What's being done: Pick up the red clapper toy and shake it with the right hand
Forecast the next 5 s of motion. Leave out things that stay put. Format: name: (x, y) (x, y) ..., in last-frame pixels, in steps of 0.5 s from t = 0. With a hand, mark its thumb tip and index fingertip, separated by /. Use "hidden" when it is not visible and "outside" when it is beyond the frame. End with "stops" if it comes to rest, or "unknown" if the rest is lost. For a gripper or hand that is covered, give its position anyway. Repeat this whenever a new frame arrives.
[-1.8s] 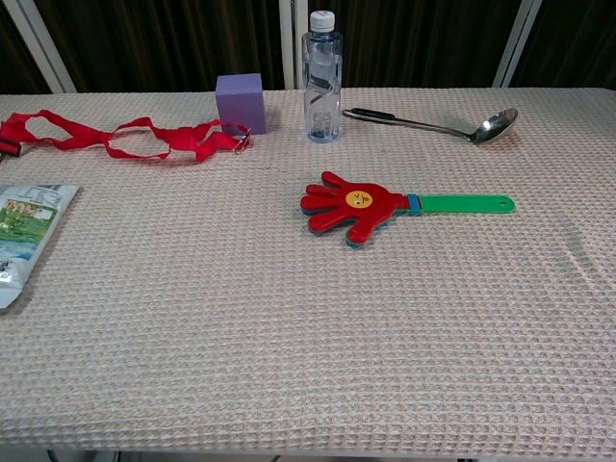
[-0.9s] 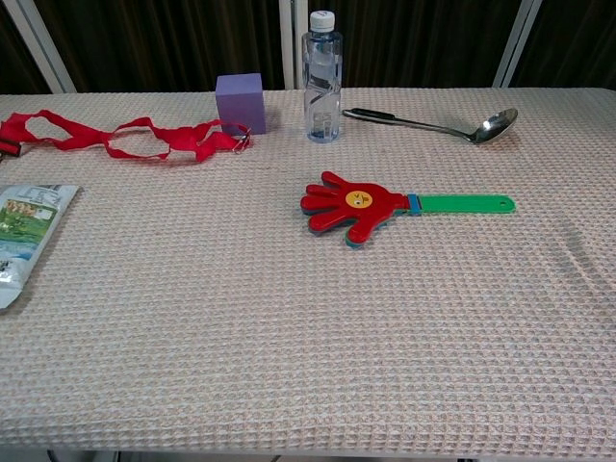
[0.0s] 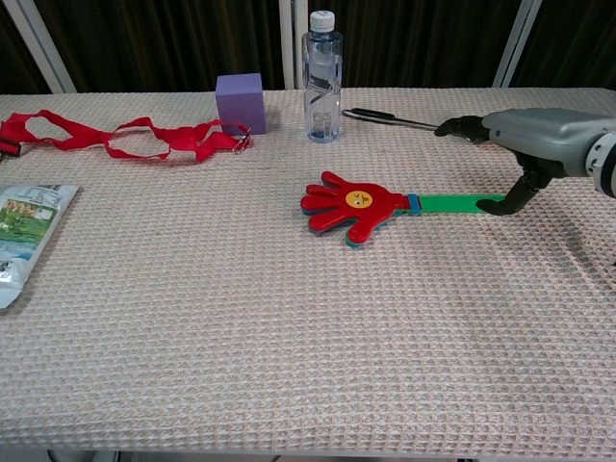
red hand-shaped clapper toy with green handle: (393, 206) (393, 206) (393, 206) (393, 208) (393, 207) (393, 198) (382, 151) (390, 90) (422, 31) (500, 0) (448, 74)
right robot hand: (478, 204)/(436, 133) (433, 212)/(400, 153) (401, 219)/(378, 180) (402, 218)/(385, 190) (402, 213)/(390, 191) (403, 202)/(392, 182) (392, 159)/(384, 136) (401, 108)/(397, 84) (425, 46)/(425, 33) (476, 0)/(472, 0) (452, 75)/(442, 55)

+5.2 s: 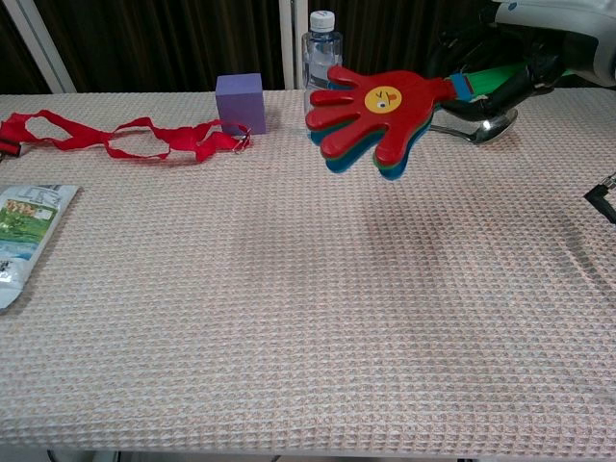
red hand-shaped clapper toy with green handle: (427, 104) (422, 34) (547, 0) (507, 16) (444, 98) (445, 0) (564, 0) (523, 23) (441, 80) (398, 128) (375, 194)
right robot hand: (442, 105)/(430, 77) (435, 50)/(430, 21) (525, 0)/(510, 0) (490, 16)/(480, 11) (460, 94)/(450, 65) (454, 3)/(448, 0) outside (489, 24)/(480, 16) (460, 85)/(451, 55) (409, 139)/(403, 113) (386, 197)/(372, 155)

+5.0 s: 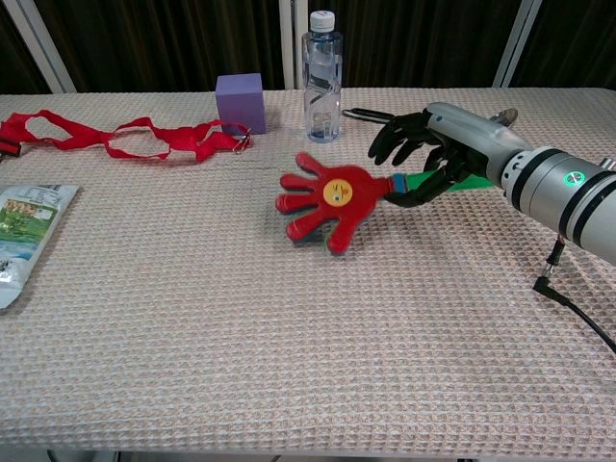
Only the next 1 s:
red hand-shaped clapper toy with green handle: (375, 194) (378, 211) (378, 215)
right robot hand: (386, 197)/(372, 155) (489, 173)/(474, 67) outside

